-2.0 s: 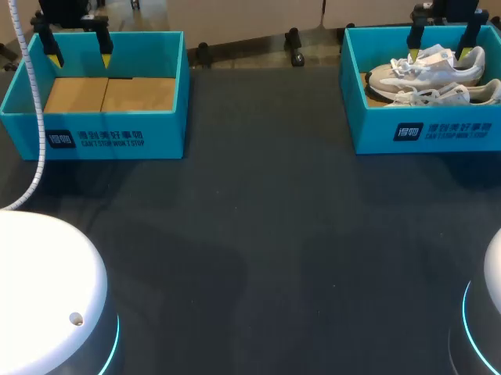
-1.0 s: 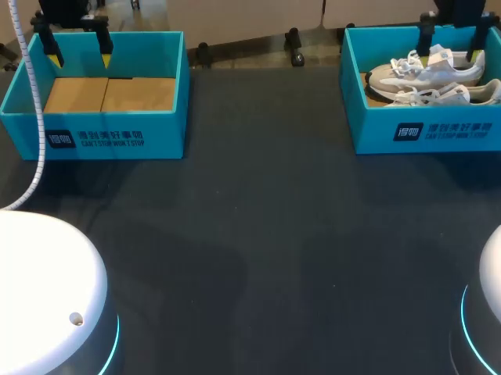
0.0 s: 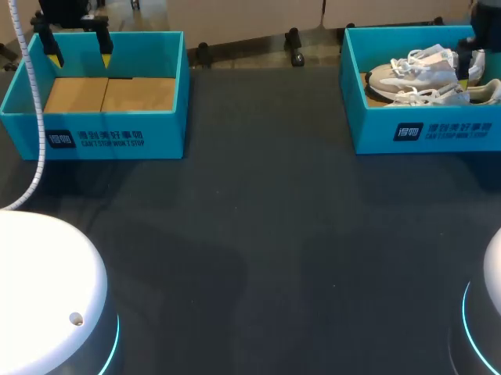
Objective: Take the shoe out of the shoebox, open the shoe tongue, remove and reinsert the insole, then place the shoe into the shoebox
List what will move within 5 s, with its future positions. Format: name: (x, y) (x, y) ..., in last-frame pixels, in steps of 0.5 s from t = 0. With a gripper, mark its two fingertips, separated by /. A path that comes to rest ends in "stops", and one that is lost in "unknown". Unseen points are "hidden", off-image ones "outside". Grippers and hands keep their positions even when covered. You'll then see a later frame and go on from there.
robot's right gripper: (467, 90)/outside (473, 93)/outside (477, 94)/outside (479, 94)/outside (482, 96)/outside (479, 100)/outside (478, 103)/outside (474, 105)/outside (476, 104)/outside (474, 105)/outside (478, 109)/outside

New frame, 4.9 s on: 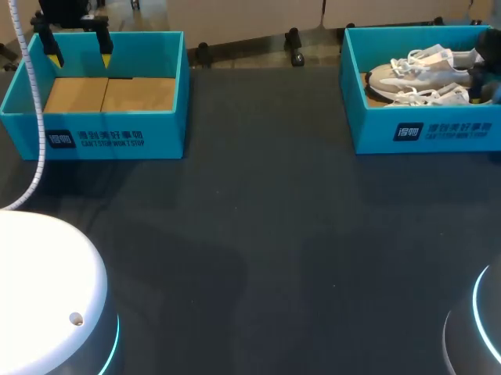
white sneaker: (441, 105) (438, 106) (439, 98) (445, 86) (457, 67) (457, 43) (444, 32) (420, 37) (395, 45) (378, 52) (331, 89)
robot's right gripper: (476, 109)/outside (487, 108)/(494, 107) (487, 100)/(492, 99) outside outside outside outside (494, 29)/(499, 29) (467, 38)/(472, 38) (461, 40)/(466, 40) (407, 77)/(412, 77)

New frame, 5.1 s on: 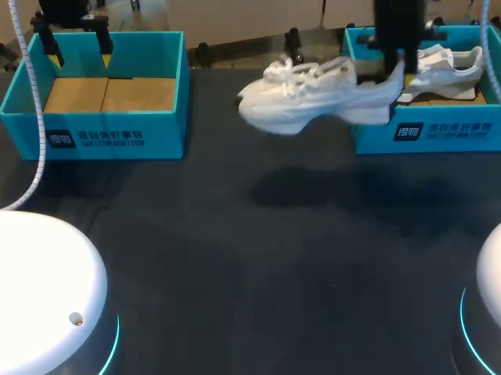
white sneaker: (320, 98) (294, 133) (285, 152) (267, 190) (263, 218) (260, 234) (256, 247) (252, 259) (255, 261) (258, 261) (259, 259)
robot's right gripper: (398, 88)/(402, 88) (378, 122)/(382, 122) (369, 139)/(374, 140) (345, 186)/(350, 187) (343, 211)/(348, 211) (345, 224)/(349, 224) (339, 230)/(343, 230) (327, 239)/(332, 238) (329, 239)/(334, 239) (327, 240)/(337, 239) (321, 238)/(334, 238)

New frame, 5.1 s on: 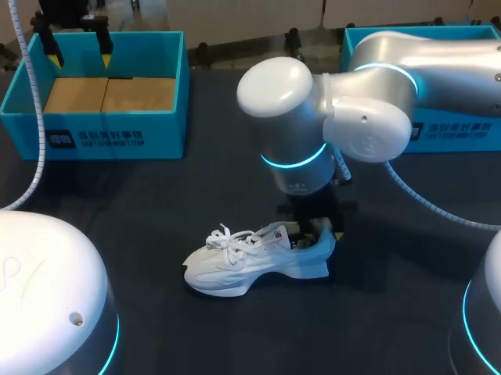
robot's right gripper: (316, 237)/(335, 237) (305, 226)/(349, 230) (315, 208)/(361, 207) (328, 198)/(371, 205) (334, 202)/(371, 197) (342, 214)/(367, 196) (348, 229)/(359, 196) (356, 237)/(364, 202) (373, 249)/(375, 212) (370, 249)/(372, 214) (387, 253)/(387, 218)

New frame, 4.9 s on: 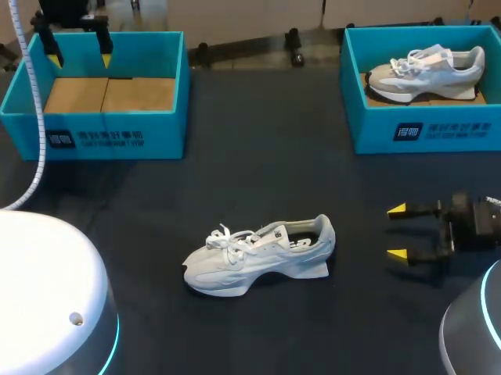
robot's right gripper: (388, 253)/(388, 218) (373, 251)/(371, 217) (356, 248)/(349, 215) (342, 252)/(332, 219) (332, 257)/(322, 223) (328, 259)/(318, 225) (323, 262)/(314, 227) (319, 264)/(310, 229) (314, 265)/(306, 230) (313, 266)/(304, 231) (310, 267)/(302, 231)

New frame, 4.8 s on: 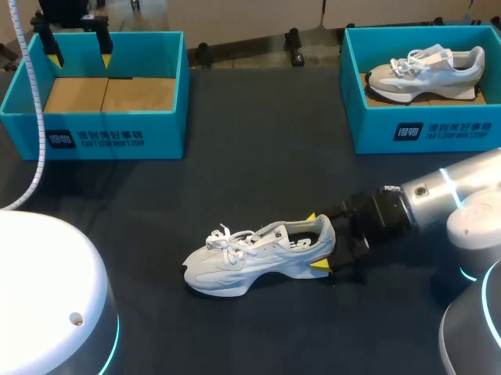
robot's left gripper: (64, 65)/(105, 64) (64, 65)/(105, 64) (64, 65)/(105, 64) (67, 72)/(109, 70) (64, 81)/(107, 78) (66, 84)/(109, 80) (75, 93)/(119, 89) (92, 113)/(138, 110) (95, 119)/(141, 116) (124, 155)/(172, 158) (151, 191)/(199, 199)

